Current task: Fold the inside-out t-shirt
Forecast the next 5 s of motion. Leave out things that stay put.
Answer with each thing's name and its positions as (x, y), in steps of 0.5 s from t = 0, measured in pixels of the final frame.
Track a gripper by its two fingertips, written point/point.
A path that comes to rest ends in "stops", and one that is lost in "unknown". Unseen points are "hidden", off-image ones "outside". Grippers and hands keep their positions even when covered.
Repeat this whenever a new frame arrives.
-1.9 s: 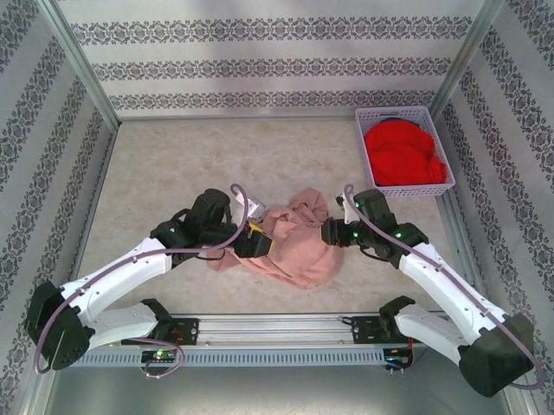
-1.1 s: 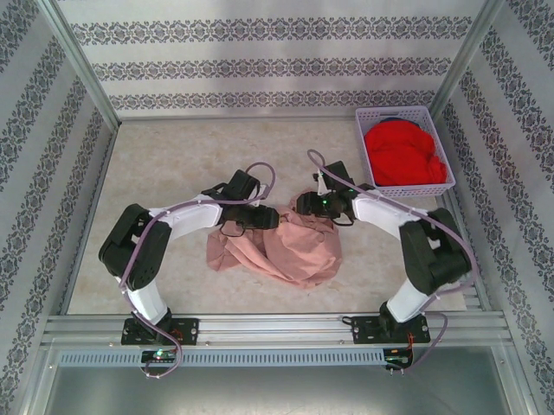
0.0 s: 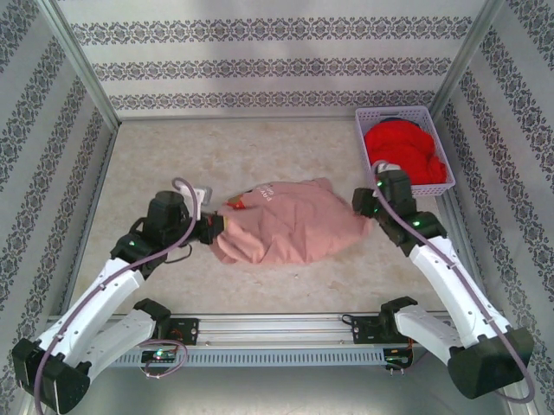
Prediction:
robot's left gripper: (228, 220)/(228, 220) (221, 236)/(221, 236) (195, 228)/(216, 226) (249, 227)/(267, 234) (266, 206)/(267, 206) (266, 207)/(266, 207) (249, 200)/(249, 200) (228, 199)/(244, 200) (258, 221)/(268, 223) (265, 205)/(266, 205) (261, 200)/(261, 200)
robot's right gripper: (358, 191)/(373, 193) (263, 240)/(279, 233) (274, 229)/(275, 229) (279, 221)/(280, 221) (292, 206)/(299, 204) (268, 222)/(287, 212) (268, 220)/(268, 219) (268, 209)/(269, 208) (269, 208)/(270, 208) (277, 206)/(278, 206) (290, 199)/(304, 191)

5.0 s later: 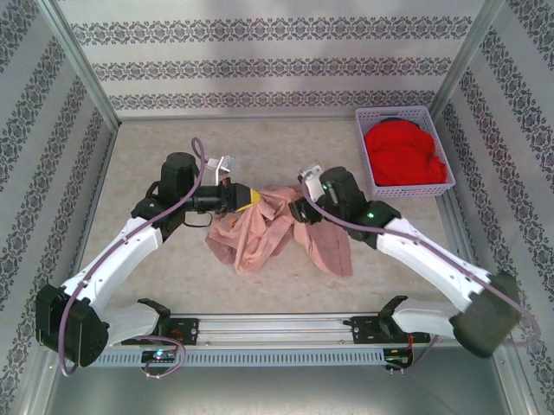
robot's left gripper: (261, 200)/(261, 200) (261, 199)/(261, 199) (260, 200)/(260, 200) (233, 203)/(245, 203) (256, 198)/(267, 205) (258, 190)/(258, 190) (257, 192)/(257, 192) (234, 198)/(241, 199) (227, 199)/(245, 203) (253, 216)/(271, 221) (252, 221)/(271, 226)
robot's right gripper: (291, 200)/(304, 192) (267, 222)/(274, 212) (264, 215)/(264, 214) (261, 189)/(261, 188) (248, 181)/(249, 181) (273, 169)/(277, 168) (262, 202)/(266, 201) (276, 200)/(276, 200) (280, 214)/(280, 213) (314, 231)/(322, 230) (299, 232)/(313, 226)

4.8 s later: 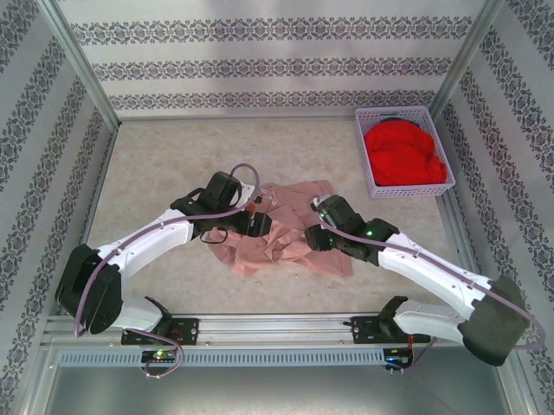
pink t-shirt: (285, 230) (285, 230) (285, 231) (285, 231) (285, 231) (285, 230) (284, 230) (283, 229) (280, 228) (263, 218) (242, 204)
robot's left gripper: (254, 222)/(272, 227) (250, 221)/(270, 225) (269, 231)/(286, 237) (284, 230)/(287, 232) (229, 213)/(245, 217) (240, 234)/(256, 240) (256, 228)/(267, 231) (247, 218)/(247, 218) (211, 199)/(211, 199) (198, 193)/(198, 193) (148, 160)/(148, 160)
robot's right gripper: (308, 232)/(321, 228) (298, 230)/(305, 226) (299, 217)/(300, 217) (301, 210)/(301, 210) (256, 212)/(256, 212) (248, 210)/(248, 210) (252, 205)/(252, 205) (277, 198)/(289, 202) (331, 255)/(348, 258) (345, 261)/(345, 261) (338, 203)/(339, 203)

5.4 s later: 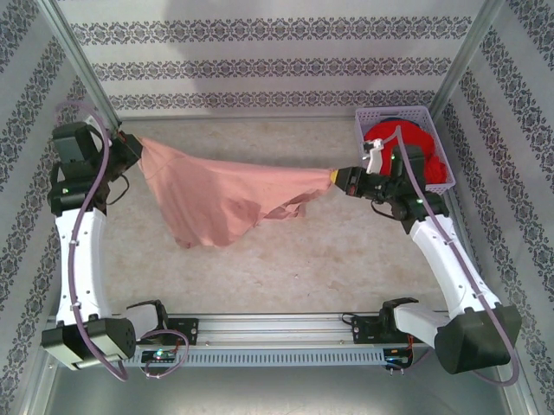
pink t-shirt: (225, 194) (230, 204) (235, 215) (237, 220) (237, 220) (239, 206) (243, 171) (244, 145) (241, 133) (240, 134) (242, 156)
robot's left gripper: (140, 141)/(141, 140) (154, 180)/(154, 180) (159, 185)/(159, 185) (160, 184)/(160, 183) (160, 184)/(160, 184) (158, 182)/(159, 181) (107, 93)/(107, 93) (81, 85)/(81, 85) (108, 76)/(109, 76) (41, 80)/(42, 80) (54, 31)/(54, 31)
robot's right gripper: (332, 174)/(332, 174) (318, 240)/(328, 241) (294, 247)/(309, 245) (304, 246)/(307, 246) (303, 251)/(310, 250) (313, 225)/(314, 225) (377, 103)/(378, 103) (418, 117)/(419, 117) (377, 94)/(378, 94) (431, 111)/(432, 111) (426, 82)/(427, 82)

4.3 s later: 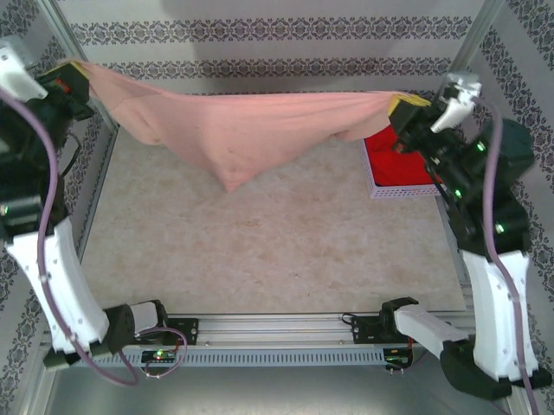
pink t-shirt: (239, 125) (241, 148) (244, 170) (246, 192) (246, 192) (246, 190) stops
robot's left gripper: (77, 64)/(77, 64) (18, 70)/(18, 70) (138, 48)/(138, 48) (169, 116)/(186, 106) (209, 189)/(227, 179) (213, 230)/(231, 221) (209, 225)/(227, 216) stops
robot's right gripper: (397, 91)/(398, 91) (453, 112)/(454, 112) (370, 62)/(371, 62) (325, 105)/(338, 106) (328, 219)/(343, 220) (347, 220)/(348, 221) (357, 198)/(360, 198) (326, 223)/(340, 223) (341, 221)/(342, 222) (358, 198)/(359, 198) (335, 219)/(347, 218)

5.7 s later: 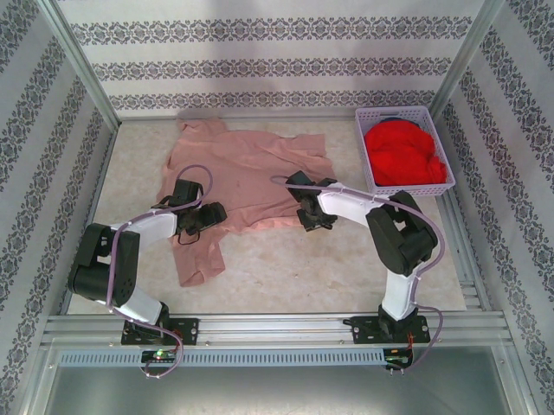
robot's left gripper: (207, 223)/(225, 215) (207, 224)/(225, 215) (207, 223)/(225, 215) (208, 223)/(225, 215) (208, 223)/(225, 215) (208, 223)/(225, 215) (208, 223)/(225, 215) (208, 223)/(225, 215) (208, 222)/(226, 214) (231, 214)/(249, 211) (301, 214)/(313, 226)
robot's right gripper: (311, 222)/(322, 218) (328, 218)/(329, 218) (336, 209)/(336, 210) (326, 214)/(330, 214) (322, 213)/(333, 210) (320, 220)/(331, 213) (333, 213)/(337, 210) (339, 202)/(340, 202) (329, 199)/(329, 199) (320, 219)/(321, 218) (320, 212)/(320, 212)

